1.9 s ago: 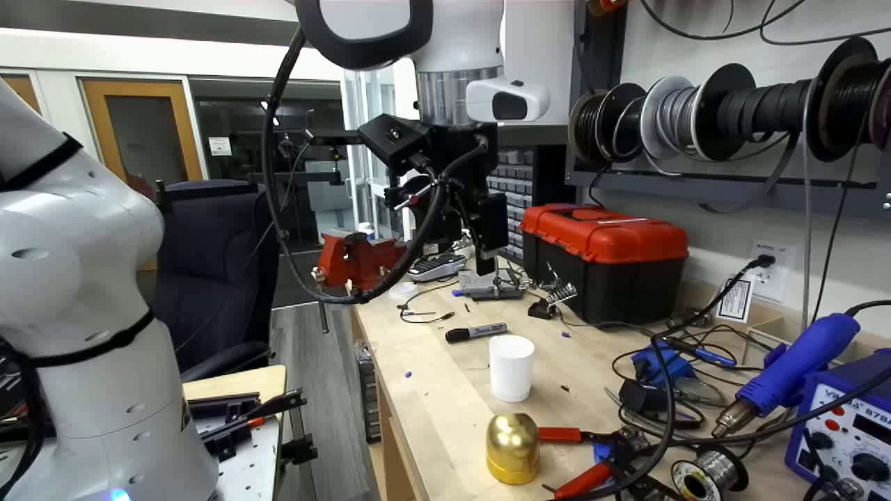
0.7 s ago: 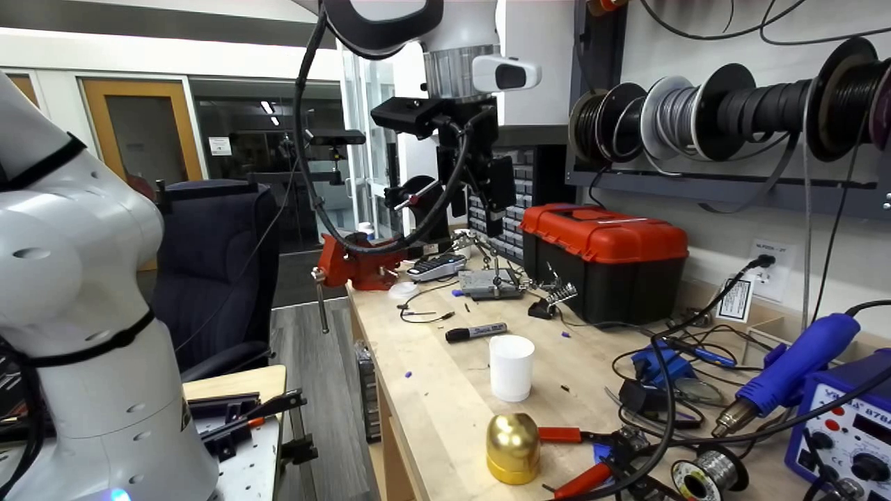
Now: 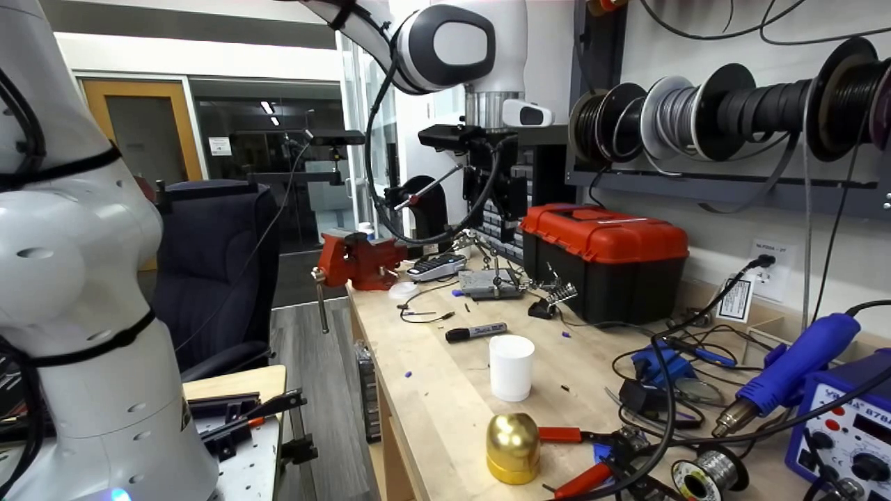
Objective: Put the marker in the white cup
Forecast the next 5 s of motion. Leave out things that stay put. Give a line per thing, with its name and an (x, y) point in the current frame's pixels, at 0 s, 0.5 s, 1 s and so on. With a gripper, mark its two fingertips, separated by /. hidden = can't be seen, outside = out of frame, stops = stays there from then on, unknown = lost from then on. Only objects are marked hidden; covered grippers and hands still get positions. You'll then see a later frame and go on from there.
gripper: (507, 241)/(479, 227) (511, 273)/(487, 257) (511, 273)/(486, 257) (500, 264)/(475, 251) (502, 281)/(478, 266) (506, 296)/(484, 279) (496, 309)/(477, 291) (488, 321)/(472, 302) (486, 331)/(471, 311) (484, 335)/(472, 318) (480, 334)/(476, 328)

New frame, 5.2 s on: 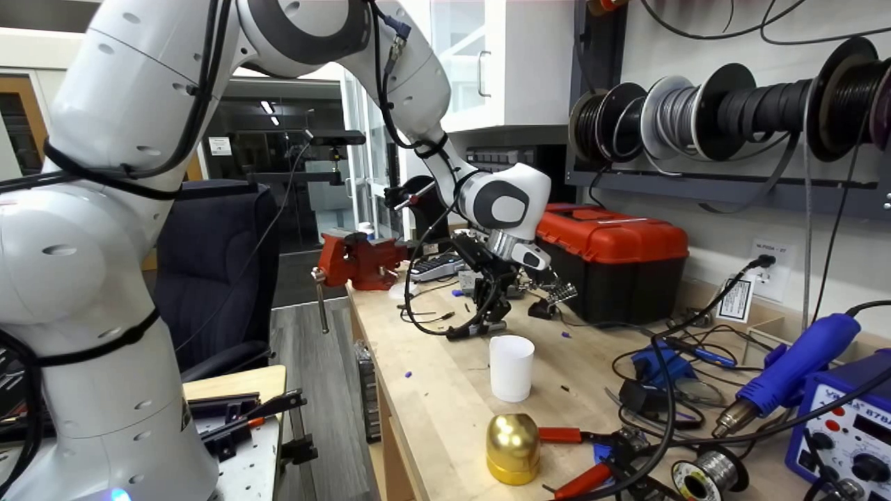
black and grey marker: (476, 330) (487, 315) (494, 294) (502, 282) (516, 286) (534, 296) (531, 302) (525, 301) (524, 288) (530, 289) (538, 292)
gripper: (481, 332)/(479, 329) (491, 319)/(489, 316) (499, 295)/(496, 292) (508, 283)/(506, 280) (523, 288)/(522, 284) (539, 300)/(539, 294) (534, 307)/(536, 302) (525, 306)/(529, 302) (524, 292)/(529, 288) (507, 289)/(514, 287) (522, 281)/(528, 280)

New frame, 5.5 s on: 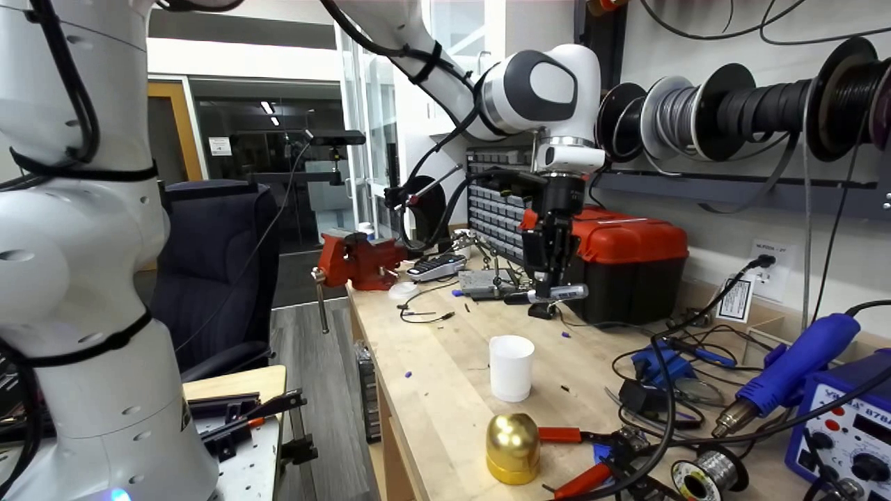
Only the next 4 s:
black and grey marker: (546, 295) (544, 303) (542, 312) (538, 318) (529, 315) (538, 310) (547, 316) (543, 332) (522, 358)
gripper: (545, 297)/(550, 297) (550, 309)/(555, 309) (549, 321)/(555, 321) (536, 322)/(542, 323) (527, 318)/(533, 319) (536, 311)/(542, 313) (547, 317)/(553, 319) (543, 331)/(550, 334) (514, 323)/(540, 334)

